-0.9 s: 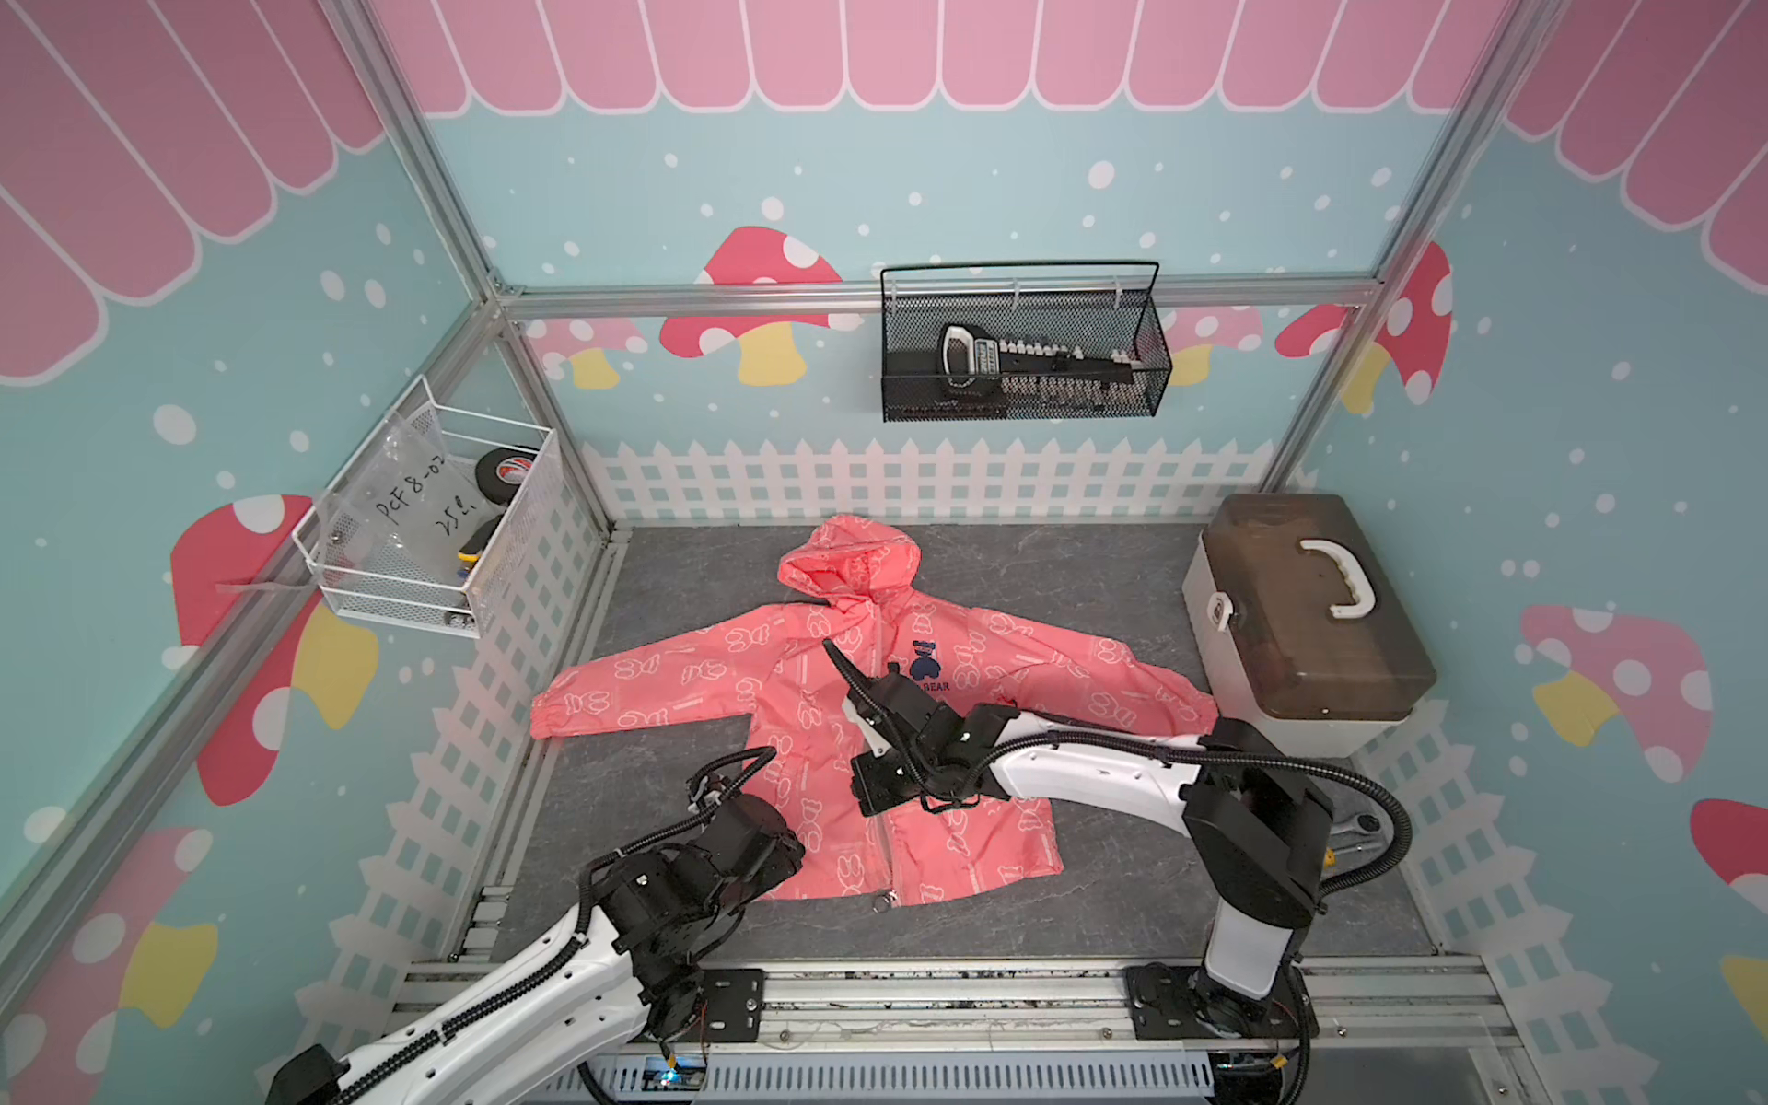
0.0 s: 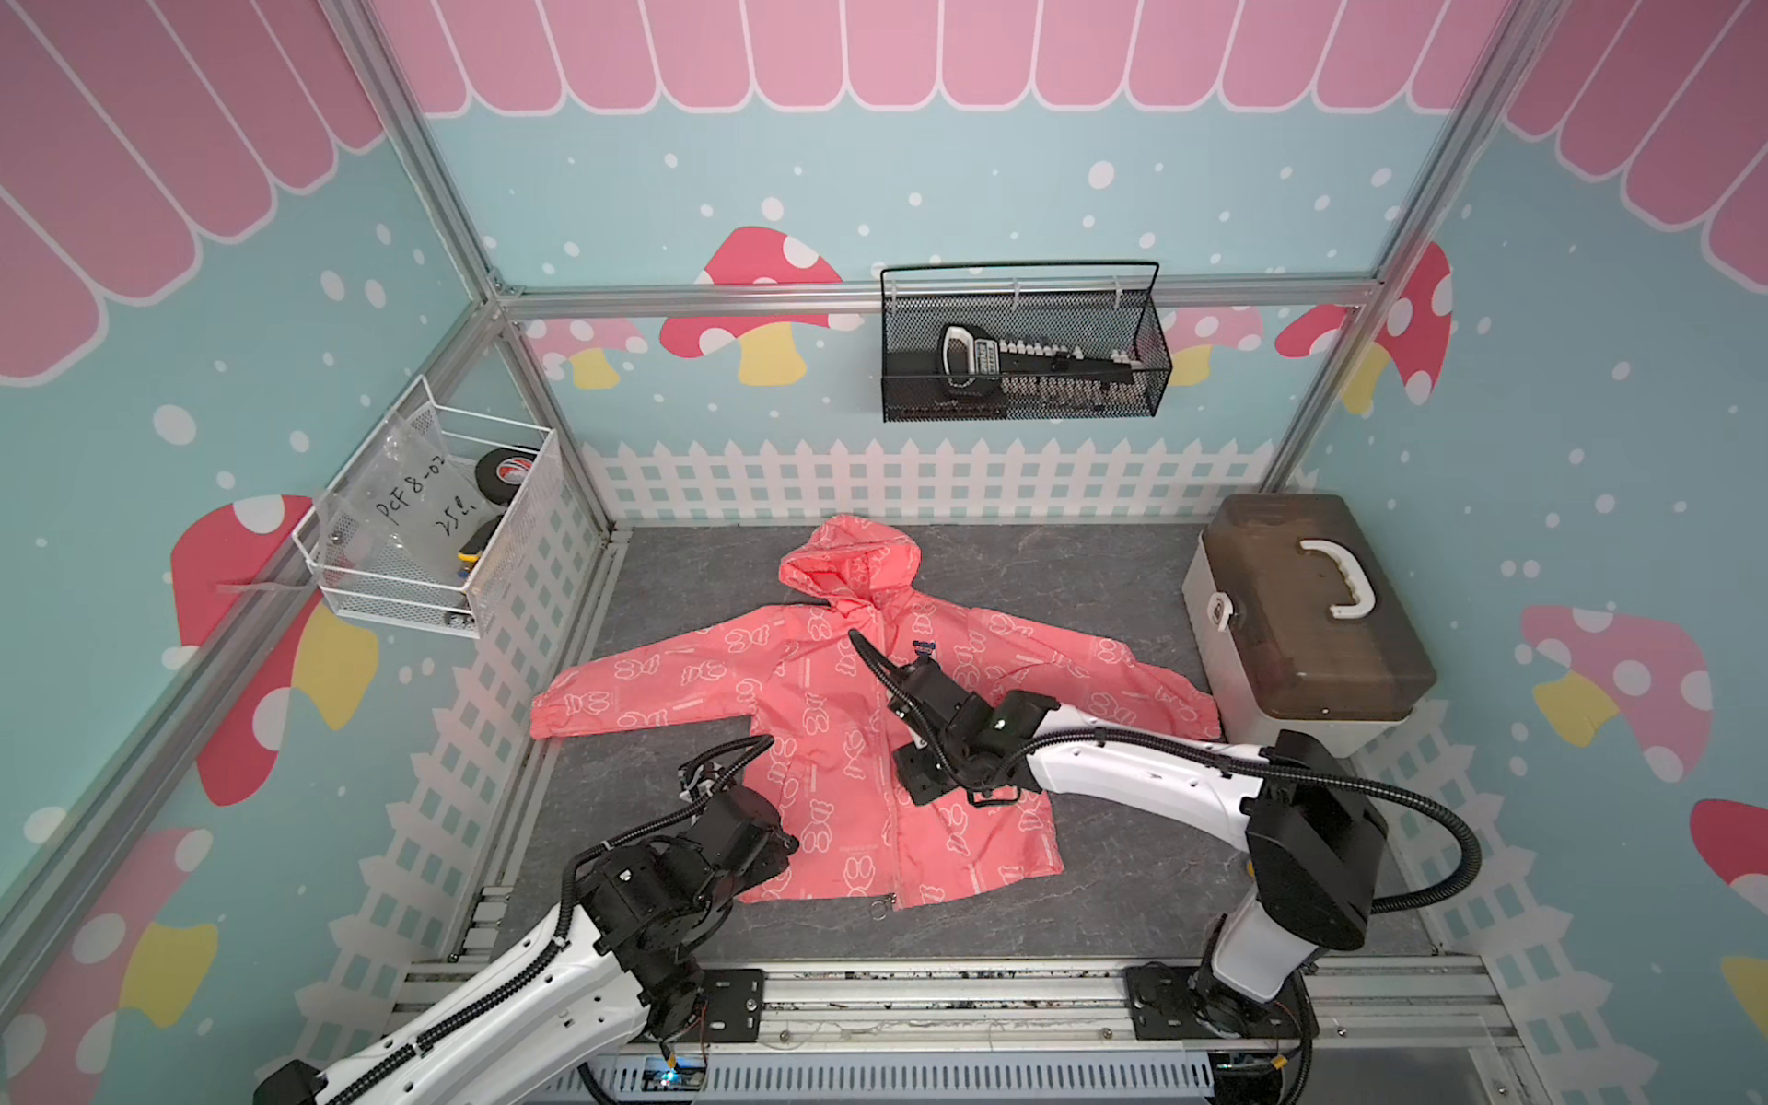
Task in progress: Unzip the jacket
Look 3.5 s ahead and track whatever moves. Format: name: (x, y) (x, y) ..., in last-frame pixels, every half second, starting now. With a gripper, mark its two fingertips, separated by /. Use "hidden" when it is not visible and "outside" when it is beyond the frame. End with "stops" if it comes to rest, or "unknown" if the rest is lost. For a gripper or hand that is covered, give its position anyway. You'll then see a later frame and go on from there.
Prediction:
robot's left gripper: (743, 850)/(780, 832) (801, 822)/(824, 812) (810, 847)/(826, 838) (799, 855)/(821, 843) (749, 684)/(820, 673) (641, 660)/(717, 638) (625, 694)/(695, 663) (664, 692)/(725, 678)
robot's right gripper: (901, 774)/(931, 759) (859, 628)/(866, 627) (852, 634)/(855, 634) (871, 621)/(873, 621) (939, 567)/(952, 562) (1111, 718)/(1184, 703) (1137, 693)/(1208, 690) (1139, 673)/(1211, 672)

